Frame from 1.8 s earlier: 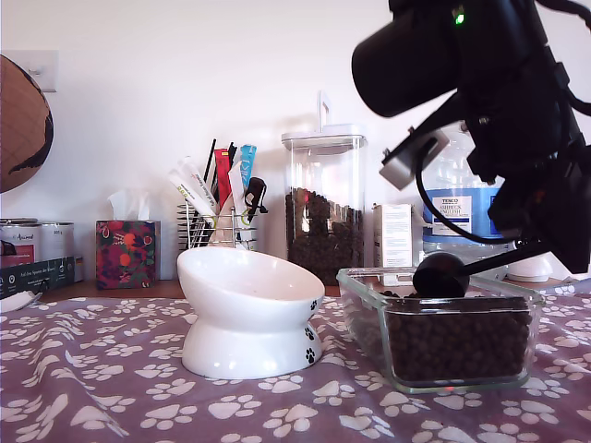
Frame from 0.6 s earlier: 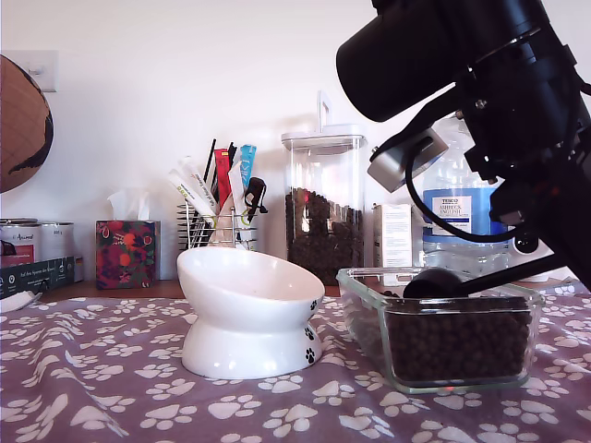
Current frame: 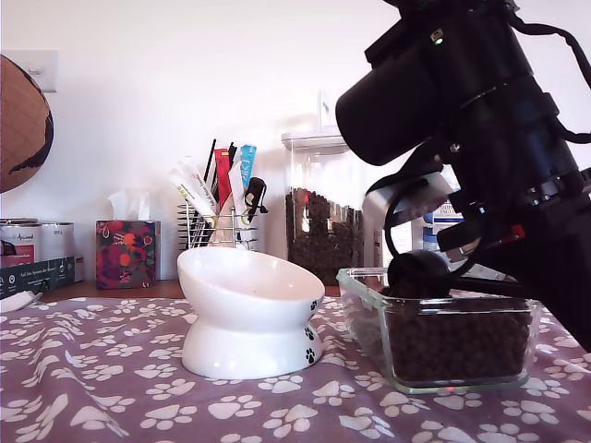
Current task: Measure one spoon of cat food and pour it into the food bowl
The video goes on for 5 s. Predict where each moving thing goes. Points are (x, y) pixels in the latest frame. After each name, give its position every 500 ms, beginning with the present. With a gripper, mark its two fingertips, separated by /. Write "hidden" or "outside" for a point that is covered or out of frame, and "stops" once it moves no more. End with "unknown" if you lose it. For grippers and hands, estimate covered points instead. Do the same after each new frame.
black measuring spoon: (482, 285) (477, 257) (480, 229) (476, 255) (484, 243) (478, 188) (443, 130) (405, 111) (398, 106) (394, 115) (390, 127)
left gripper: outside outside outside outside outside outside (280, 4)/(280, 0) (310, 26)/(311, 19) (329, 42)/(330, 35) (326, 65)/(328, 58) (319, 93)/(322, 85)
right gripper: (589, 352)/(589, 345) (564, 310)/(576, 305) (574, 262)/(584, 258) (575, 284)/(587, 279) (578, 282)/(589, 278) (556, 239)/(567, 236) (500, 185)/(513, 187) (472, 175)/(484, 175) (464, 171)/(477, 171) stops

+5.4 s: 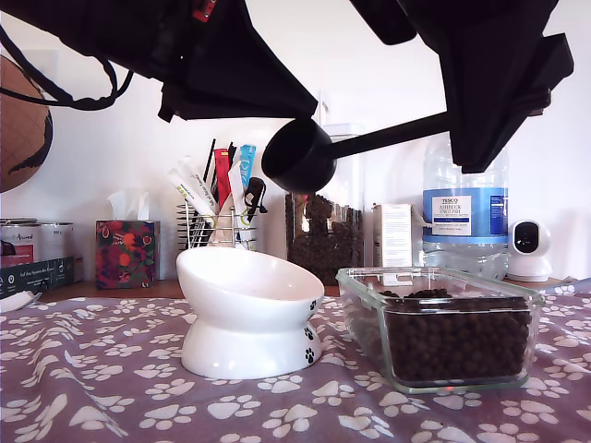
black measuring spoon: (388, 138) (389, 146) (431, 179) (474, 213) (475, 232) (474, 249) (475, 265) (482, 275) (483, 280) (462, 269) (471, 268)
left gripper: (313, 112)/(316, 104) (311, 117)/(314, 110) (227, 66)/(230, 60) (142, 16)/(146, 10) outside outside outside outside outside outside outside
right gripper: (466, 172)/(479, 172) (468, 176)/(481, 175) (507, 196)/(518, 193) (546, 215)/(556, 211) (543, 227)/(552, 222) (544, 241)/(553, 237) (550, 255)/(560, 250) (560, 278)/(570, 274) (562, 297)/(573, 292) (541, 288)/(551, 284) (544, 288)/(556, 285)

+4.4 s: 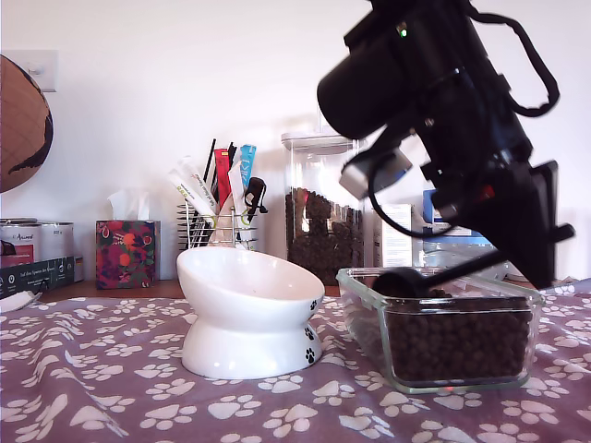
black measuring spoon: (460, 269) (469, 268) (478, 266) (463, 248) (448, 243) (444, 254) (441, 264) (445, 269) (457, 278) (471, 287) (469, 291)
right gripper: (540, 288)/(550, 283) (543, 288)/(555, 284) (546, 289)/(560, 286) (534, 267)/(545, 263) (522, 254)/(532, 250) (518, 257)/(527, 253) (514, 260)/(524, 256) (522, 269)/(531, 265) (538, 291)/(548, 286) (563, 318)/(574, 312) (558, 331)/(570, 326)

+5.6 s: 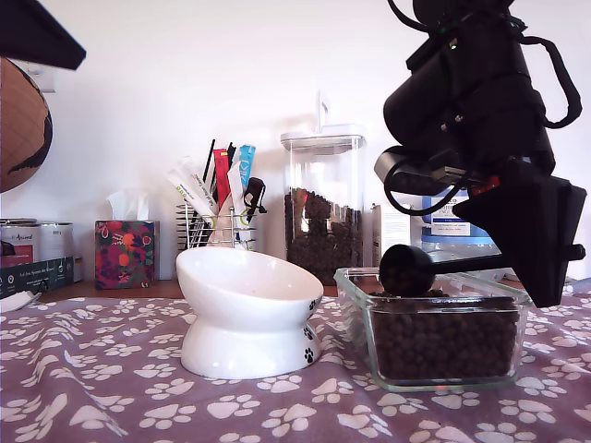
black measuring spoon: (467, 265) (452, 246) (440, 219) (371, 221) (321, 198) (327, 206) (327, 221) (326, 226) (331, 242) (335, 240) (330, 213)
left gripper: (78, 65)/(84, 54) (69, 82)/(75, 72) (55, 101)/(63, 90) (55, 101)/(63, 90) (52, 105)/(59, 95) (48, 109)/(56, 99) (45, 113)/(53, 103) (44, 113)/(53, 103) stops
right gripper: (540, 306)/(555, 304) (491, 282)/(504, 284) (448, 237)/(459, 245) (371, 246)/(381, 254) (320, 224)/(333, 230) (345, 245)/(355, 248) (358, 271)/(369, 272) (364, 280)/(376, 280) (381, 296)/(393, 293) (395, 287)/(407, 282) (398, 246)/(409, 241)

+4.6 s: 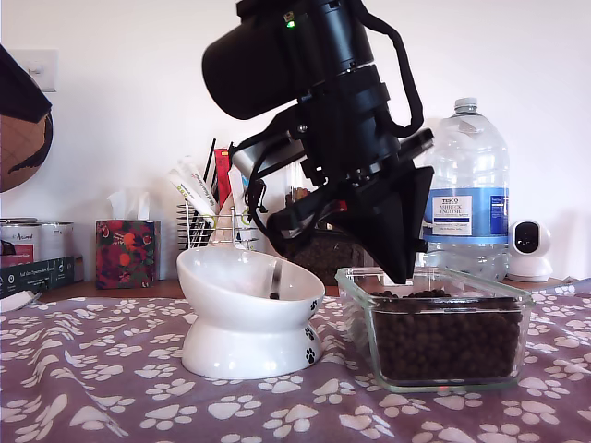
black measuring spoon: (336, 238) (328, 206) (345, 204) (378, 222) (412, 239) (441, 269) (439, 292) stops
left gripper: (41, 118)/(50, 108) (42, 115)/(51, 105) (44, 114)/(52, 103) (45, 112)/(54, 101) (47, 110)/(56, 99) (52, 105)/(60, 95) (64, 89)/(72, 78) (90, 55)/(96, 45) (108, 53)/(112, 44) (111, 52)/(115, 43) outside
right gripper: (398, 283)/(409, 278) (398, 237)/(408, 232) (414, 232)/(425, 228) (441, 255)/(453, 252) (468, 279)/(481, 276) (497, 303)/(515, 300) (480, 270)/(508, 266) (445, 147)/(462, 147) (442, 155)/(451, 155) (464, 142)/(470, 143) outside

